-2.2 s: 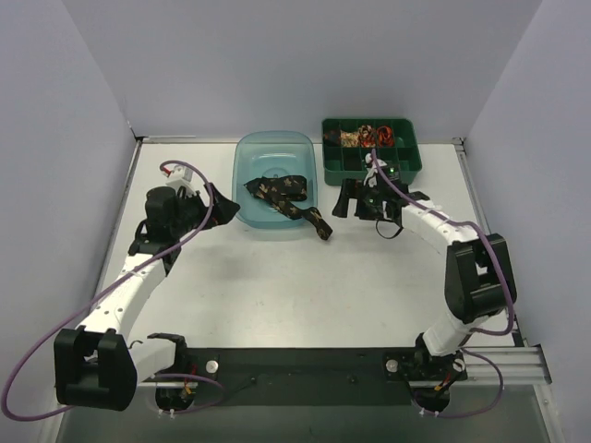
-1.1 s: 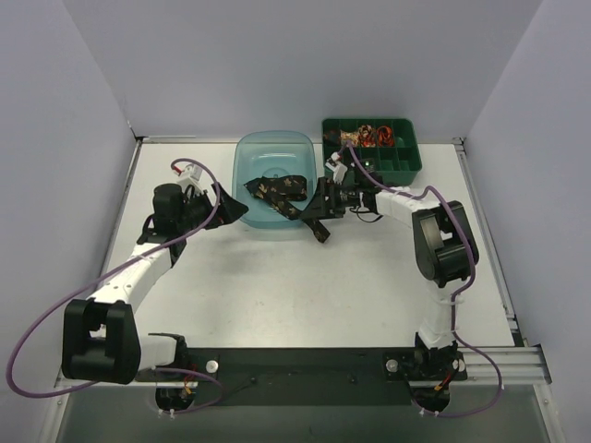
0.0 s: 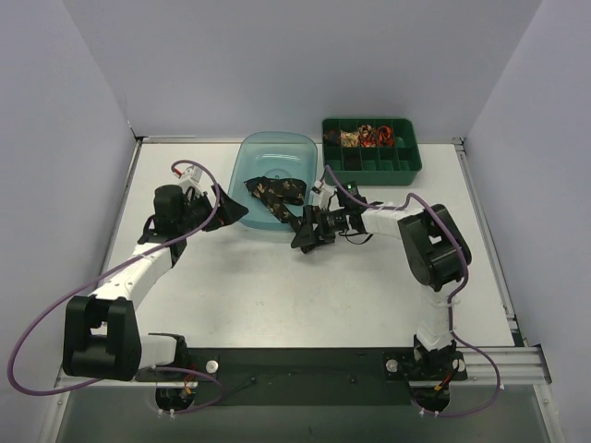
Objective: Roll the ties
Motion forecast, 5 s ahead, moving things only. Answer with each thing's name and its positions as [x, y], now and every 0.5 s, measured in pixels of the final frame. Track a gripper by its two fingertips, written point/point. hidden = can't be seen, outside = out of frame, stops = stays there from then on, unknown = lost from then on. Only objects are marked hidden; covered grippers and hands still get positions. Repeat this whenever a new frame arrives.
dark floral tie: [279, 197] [277, 197] [276, 197] [271, 200] [263, 206] [259, 208] [257, 208] [256, 207] [256, 207] [258, 204] [260, 201]
left gripper: [248, 211]/[221, 186] [250, 212]/[221, 187] [250, 212]/[221, 187] [240, 214]/[212, 190] [223, 218]/[197, 193] [227, 240]/[205, 213] [239, 267]/[221, 238] [238, 284]/[224, 263] [229, 287]/[224, 280] [230, 266]/[226, 260] [225, 247]/[221, 241]
right gripper: [292, 246]/[307, 249] [287, 237]/[299, 241] [286, 223]/[296, 226] [268, 235]/[280, 237] [243, 259]/[258, 260] [254, 251]/[273, 252] [278, 234]/[300, 235] [279, 235]/[301, 235] [276, 237]/[298, 237] [265, 237]/[288, 237] [254, 258]/[272, 263]

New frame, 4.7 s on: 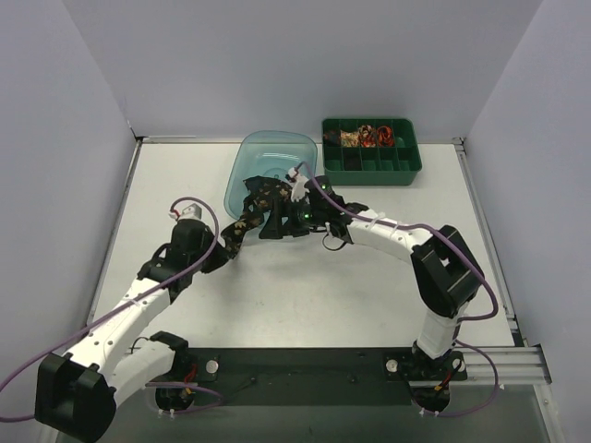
left gripper: [231, 257]/[226, 250] [224, 241]/[220, 235] [226, 226]/[222, 221] [224, 241]/[211, 226] [222, 261]/[197, 236] [221, 255]/[196, 227] [219, 250]/[193, 223] [217, 246]/[190, 220] stops
right gripper: [260, 237]/[284, 237] [249, 259]/[267, 268] [238, 254]/[255, 268] [241, 247]/[260, 257] [247, 240]/[268, 242] [236, 251]/[258, 253] [232, 244]/[252, 251] [227, 237]/[246, 248] [226, 231]/[244, 244] [229, 227]/[244, 242] [234, 214]/[249, 230]

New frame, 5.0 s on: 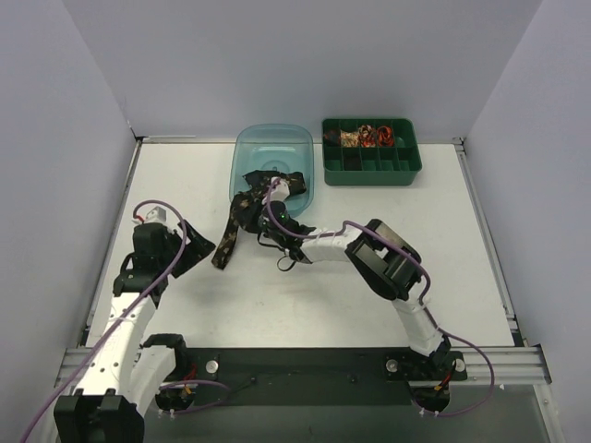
dark floral tie: [256, 198] [259, 197] [262, 196] [262, 196] [262, 195] [261, 195] [260, 189] [259, 173] [266, 165] [298, 153] [342, 165]
left gripper: [216, 246]/[188, 222] [225, 254]/[201, 233] [232, 248]/[210, 230] [230, 245]/[213, 231] [225, 241]/[219, 234] [218, 225]/[213, 219] [212, 192]/[208, 187] [209, 139]/[205, 133] [254, 91]/[250, 85] [330, 72]/[327, 66] [386, 103]/[383, 95]
right gripper: [235, 213]/[249, 229] [248, 207]/[262, 222] [256, 206]/[267, 220] [259, 206]/[269, 221] [260, 206]/[270, 220] [261, 207]/[273, 217] [271, 204]/[282, 211] [280, 201]/[292, 210] [287, 206]/[301, 219] [314, 211]/[326, 229] [367, 200]/[372, 228]

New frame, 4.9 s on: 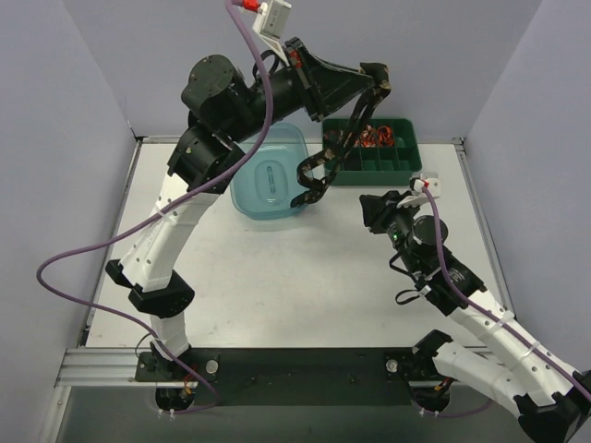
dark floral tie: [338, 152] [353, 206] [352, 241] [350, 270] [336, 269] [325, 273] [330, 271] [336, 269] [348, 273] [358, 276] [361, 277]
left gripper: [377, 84]/[374, 76] [416, 165]/[413, 157] [387, 236]/[386, 230] [358, 299]/[356, 293] [328, 302]/[325, 296] [300, 309]/[298, 303] [295, 304]/[294, 298] [291, 299]/[289, 293] [283, 296]/[281, 290] [264, 291]/[261, 286] [258, 293]/[239, 285]
right gripper: [360, 197]/[366, 225] [389, 208]/[390, 236] [374, 211]/[377, 233] [356, 213]/[362, 229] [336, 210]/[343, 220] [321, 211]/[328, 213] [337, 212]/[346, 215] [353, 214]/[363, 216] [387, 219]/[397, 221] [418, 224]/[427, 226] [429, 226]/[439, 229]

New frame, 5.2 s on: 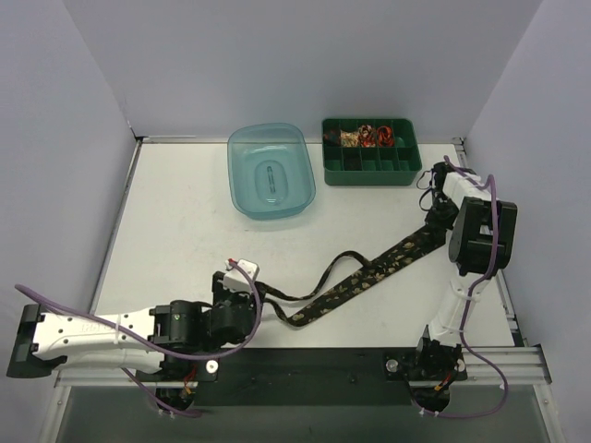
left gripper: [262, 295]/[231, 286] [271, 304]/[233, 293] [269, 315]/[242, 301] [290, 326]/[269, 309] [275, 321]/[250, 310] [262, 300]/[250, 289] [264, 276]/[256, 265] [239, 276]/[229, 256] [235, 277]/[216, 256] [232, 276]/[206, 254] [227, 271]/[197, 250]
right gripper: [429, 226]/[440, 229] [428, 225]/[440, 229] [424, 216]/[436, 217] [368, 219]/[382, 220] [351, 228]/[363, 227] [343, 229]/[354, 226] [323, 225]/[336, 222] [291, 235]/[305, 231] [259, 253]/[272, 254] [247, 259]/[258, 263] [256, 253]/[264, 256]

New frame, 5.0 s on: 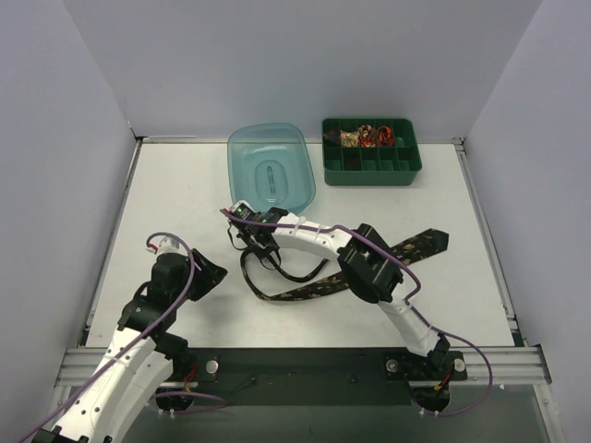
left gripper: [227, 271]/[198, 250] [222, 268]/[191, 247] [208, 259]/[175, 241] [191, 261]/[154, 247] [182, 265]/[145, 253] [190, 266]/[156, 250] [203, 267]/[171, 249] [215, 268]/[185, 249] [214, 266]/[184, 248] [210, 263]/[181, 245] [207, 260]/[177, 243]
right gripper: [256, 254]/[264, 257] [257, 242]/[265, 245] [253, 264]/[262, 265] [242, 282]/[254, 282] [224, 288]/[249, 294] [239, 267]/[269, 282] [264, 259]/[289, 268] [289, 255]/[306, 253] [296, 226]/[315, 227] [292, 226]/[307, 228] [287, 226]/[300, 228]

